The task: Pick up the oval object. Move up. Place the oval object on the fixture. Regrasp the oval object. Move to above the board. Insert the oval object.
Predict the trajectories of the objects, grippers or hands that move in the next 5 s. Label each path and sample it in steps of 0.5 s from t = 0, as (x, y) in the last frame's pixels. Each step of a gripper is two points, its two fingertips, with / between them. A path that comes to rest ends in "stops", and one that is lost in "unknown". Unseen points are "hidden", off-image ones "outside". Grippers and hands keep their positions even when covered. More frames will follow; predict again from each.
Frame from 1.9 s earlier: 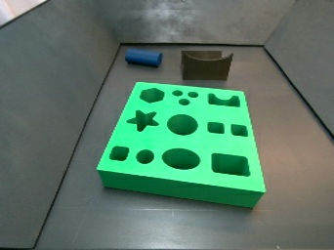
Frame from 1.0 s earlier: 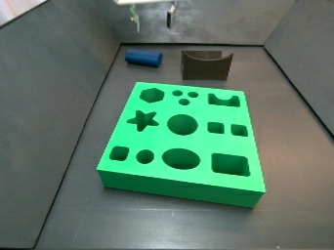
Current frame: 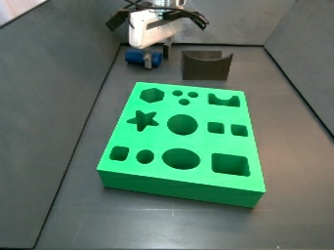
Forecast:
blue oval peg: (144, 58) (144, 56) (143, 54) (142, 51) (142, 40) (141, 26) (140, 6) (150, 0) (170, 0) (190, 0) (207, 0)
gripper: (166, 59)/(150, 67) (160, 60)/(151, 65) (158, 58)/(151, 62) (157, 59)/(150, 63) (157, 47)/(150, 50) (157, 33)/(150, 36) (157, 12)/(148, 15) outside/(150, 1) (180, 2)/(167, 4) (200, 4)/(185, 6) (217, 6)/(201, 8)

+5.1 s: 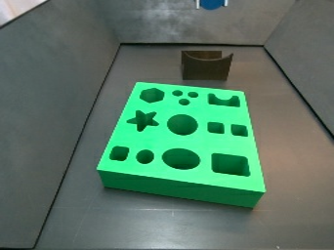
blue oval peg: (210, 1) (208, 2) (207, 9) (206, 27) (205, 48) (205, 55) (206, 57) stops
gripper: (221, 7)/(205, 9) (221, 7)/(205, 8) (222, 7)/(206, 8) (218, 29)/(203, 29) (216, 54)/(202, 53) (216, 56)/(202, 55) (228, 49)/(195, 48) (235, 20)/(199, 19) (241, 3)/(201, 0) stops

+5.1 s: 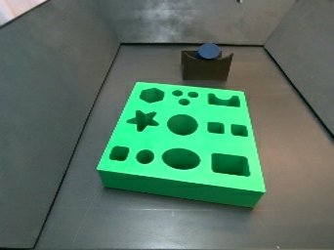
blue oval peg: (206, 57) (206, 57) (206, 57) (206, 57) (206, 57) (206, 57) (206, 57) (205, 53) (205, 38) (207, 14) hidden
gripper: (238, 3)/outside outside outside outside (229, 3)/(193, 1) (222, 28)/(189, 27) (220, 46)/(189, 46) (213, 56)/(196, 56) (213, 40)/(199, 40) (215, 16)/(201, 16) outside

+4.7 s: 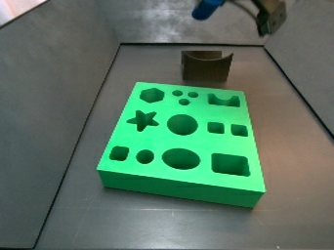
blue oval peg: (208, 5) hidden hidden hidden hidden hidden hidden hidden (174, 13) (180, 48) (188, 87)
gripper: (216, 5)/(202, 4) outside outside outside outside outside outside outside outside (199, 44)/(166, 42) (205, 86)/(172, 84)

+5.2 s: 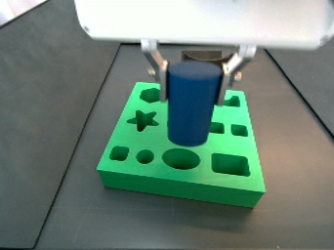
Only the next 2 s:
blue oval peg: (192, 103) (185, 120) (185, 133) (183, 134) (173, 139)
green board with shaped holes: (182, 140) (182, 140) (182, 140) (179, 140) (175, 140)
gripper: (208, 100)/(176, 98) (200, 119)/(170, 117) (201, 132)/(172, 129) (202, 129)/(174, 127) (185, 144)/(158, 140)

